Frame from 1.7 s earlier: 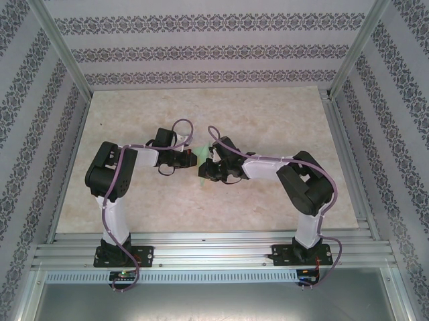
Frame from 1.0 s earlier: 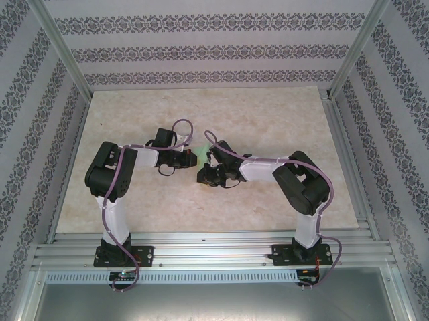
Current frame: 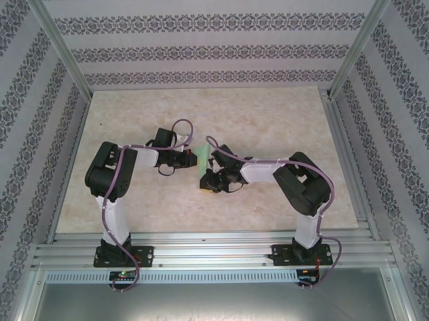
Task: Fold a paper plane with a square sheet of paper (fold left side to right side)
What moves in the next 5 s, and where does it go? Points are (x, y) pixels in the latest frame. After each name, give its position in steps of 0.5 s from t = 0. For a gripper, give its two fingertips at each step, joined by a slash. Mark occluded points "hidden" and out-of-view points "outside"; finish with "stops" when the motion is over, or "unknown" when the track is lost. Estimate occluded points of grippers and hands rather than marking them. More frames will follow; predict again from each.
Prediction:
robot's left gripper: (198, 163)/(198, 163) (198, 163)/(198, 163) (198, 163)/(198, 163) (198, 163)/(198, 163) (198, 163)/(198, 163) (196, 163)/(197, 163) (190, 152)/(190, 152) (200, 163)/(200, 163) stops
robot's right gripper: (200, 189)/(203, 190) (196, 178)/(198, 179) (199, 183)/(201, 184) (204, 191)/(206, 192) (198, 172)/(201, 172) (201, 176)/(203, 176) (201, 176)/(203, 177) (201, 176)/(203, 177) (210, 166)/(212, 166) (205, 157)/(205, 158) (204, 161)/(205, 162)

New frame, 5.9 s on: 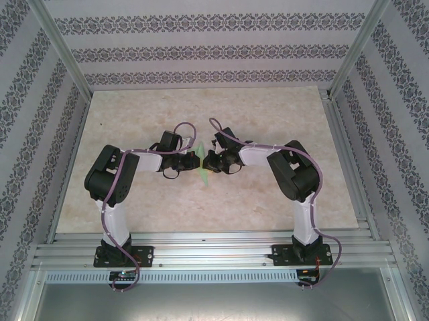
robot's left gripper: (200, 166)/(200, 166) (200, 166)/(200, 166) (200, 166)/(200, 166) (200, 166)/(201, 166) (201, 165)/(201, 165) (201, 165)/(201, 165) (200, 164)/(200, 164) (207, 155)/(207, 155) (208, 161)/(209, 161) (207, 160)/(208, 160) (203, 152)/(204, 152)
robot's right gripper: (203, 168)/(205, 169) (203, 158)/(204, 158) (203, 161)/(205, 162) (201, 154)/(202, 155) (211, 156)/(213, 157) (204, 175)/(205, 175) (205, 176)/(206, 176) stops

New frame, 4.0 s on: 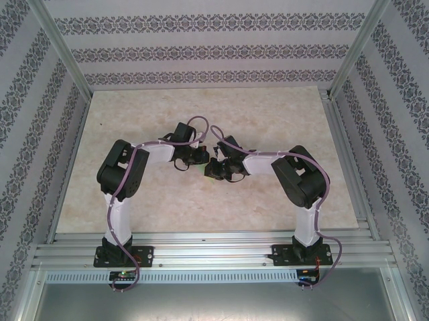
green folded paper: (200, 160) (200, 160) (200, 160) (200, 160) (203, 163) (205, 166) (206, 167) (210, 166) (219, 163) (246, 166) (247, 163)
robot's left gripper: (208, 161)/(209, 161) (207, 160)/(208, 160) (203, 151)/(204, 151) (188, 135)/(190, 135) (161, 140)/(169, 138) (146, 165)/(158, 160) (133, 169)/(148, 162) (133, 170)/(147, 163) (132, 171)/(147, 165) (134, 171)/(152, 164) (132, 169)/(153, 161)
robot's right gripper: (206, 176)/(207, 176) (207, 176)/(208, 176) (207, 177)/(208, 177) (207, 177)/(209, 178) (206, 161)/(216, 161) (193, 169)/(201, 164) (201, 172)/(208, 166) (207, 172)/(211, 168) (220, 167)/(220, 167) (245, 170)/(246, 169) (243, 170)/(247, 170)

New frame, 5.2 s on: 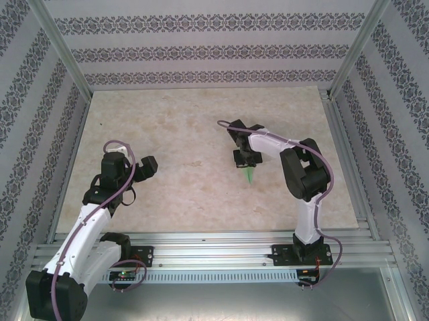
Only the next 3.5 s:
green folded paper: (247, 162) (245, 134) (247, 125) stops
robot's left gripper: (132, 169)/(153, 161) (131, 169)/(152, 162) (132, 170)/(153, 163) (133, 169)/(154, 162) (126, 163)/(148, 154) (107, 161)/(131, 151) (111, 161)/(136, 156) (128, 152)/(152, 153)
robot's right gripper: (246, 166)/(248, 166) (244, 136)/(244, 136) (245, 129)/(247, 129) (245, 132)/(249, 131) (249, 127)/(259, 127) (279, 152)/(297, 155) (290, 144)/(313, 150) (287, 142)/(309, 147)

